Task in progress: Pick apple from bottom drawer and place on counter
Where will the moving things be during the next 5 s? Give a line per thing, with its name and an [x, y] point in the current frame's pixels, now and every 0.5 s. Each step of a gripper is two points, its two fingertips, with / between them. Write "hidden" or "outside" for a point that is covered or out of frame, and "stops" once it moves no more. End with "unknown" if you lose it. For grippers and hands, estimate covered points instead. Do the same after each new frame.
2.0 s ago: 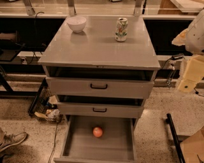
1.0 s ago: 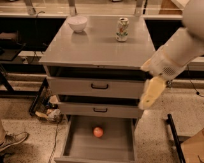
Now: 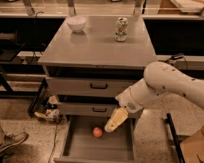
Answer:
robot gripper with yellow fingers: [107, 130]/[116, 98] [106, 133]/[115, 101] [107, 141]/[115, 110] [109, 147]/[117, 119] [109, 150]/[117, 124] [107, 152]/[116, 128] [107, 150]/[116, 127] [105, 149]/[114, 126] [103, 148]/[112, 126] [101, 147]/[111, 125] [98, 146]/[108, 124]

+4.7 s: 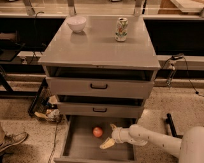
red apple: [98, 132] [98, 132] [98, 132] [98, 132] [98, 132] [98, 132] [98, 132] [100, 132] [105, 133] [109, 134] [113, 134]
robot gripper with yellow fingers: [100, 147]/[111, 124] [96, 146]/[107, 123] [92, 144]/[102, 122] [89, 143]/[100, 121] [89, 141]/[100, 120] [90, 138]/[100, 120] [92, 136]/[99, 124] [95, 136]/[100, 126] [99, 138]/[104, 127] [104, 138]/[107, 127] [108, 139]/[111, 127]

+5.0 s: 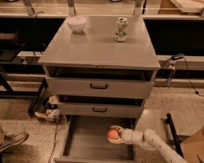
red apple: [113, 134] [118, 133] [123, 128] [130, 121] [135, 115] [139, 109] [143, 103] [152, 86] [152, 71] [149, 58] [146, 48]
robot gripper with yellow fingers: [108, 139]/[111, 127] [113, 139]/[115, 125] [118, 135]/[120, 120] [124, 129]/[126, 113] [129, 123]/[131, 106] [133, 117]/[136, 100] [137, 111]/[140, 93] [144, 94]/[149, 75] [143, 79]/[149, 60] [141, 65]/[146, 47] [138, 56]/[143, 37]

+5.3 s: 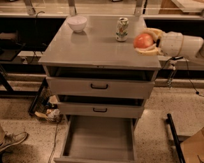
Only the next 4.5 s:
red apple: [143, 42] [136, 39] [131, 39] [126, 39] [122, 40] [121, 42] [120, 43] [116, 43] stops
robot gripper with yellow fingers: [135, 50]/[141, 31] [129, 46]/[132, 29] [124, 46]/[127, 30] [119, 46]/[123, 31] [114, 46]/[118, 32] [113, 47]/[117, 33] [112, 48]/[117, 34] [115, 57]/[125, 26] [119, 56]/[132, 25] [123, 55]/[139, 24]

